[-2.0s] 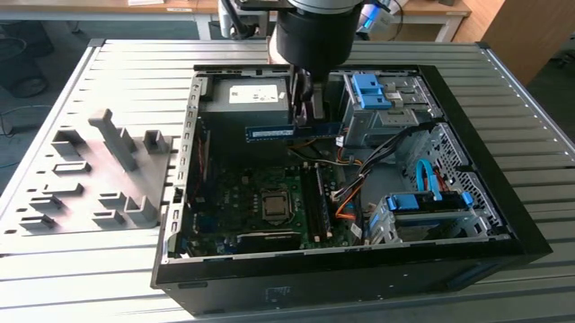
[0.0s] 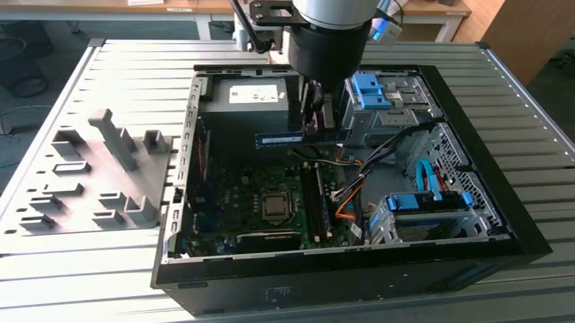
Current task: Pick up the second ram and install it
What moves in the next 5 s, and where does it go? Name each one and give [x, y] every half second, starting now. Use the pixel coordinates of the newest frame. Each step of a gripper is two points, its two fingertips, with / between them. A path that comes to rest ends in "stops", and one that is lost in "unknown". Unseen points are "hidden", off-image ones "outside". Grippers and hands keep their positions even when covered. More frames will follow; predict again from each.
blue RAM stick: [303, 138] [303, 144] [303, 151] [303, 160] [303, 168] [303, 173] stops
gripper: [309, 137]/[310, 139] [310, 140]/[311, 142] [311, 150]/[311, 152] [311, 159]/[312, 161] [312, 167]/[312, 170] [312, 174]/[313, 176] stops

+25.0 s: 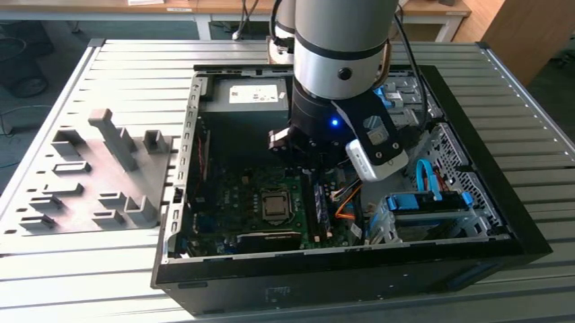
blue RAM stick: [316, 178] [316, 177] [316, 177] [316, 179] [317, 181] [317, 183] [317, 185] [317, 187] [317, 190] [317, 192] [317, 195]
gripper: [320, 180]/[317, 180] [319, 173]/[316, 173] [319, 175]/[316, 176] [319, 176]/[316, 176] [319, 176]/[316, 176] [318, 180]/[315, 180] [319, 185]/[316, 185] [320, 188]/[317, 188] [322, 189]/[319, 190] [321, 191]/[318, 192] [319, 194]/[317, 194]

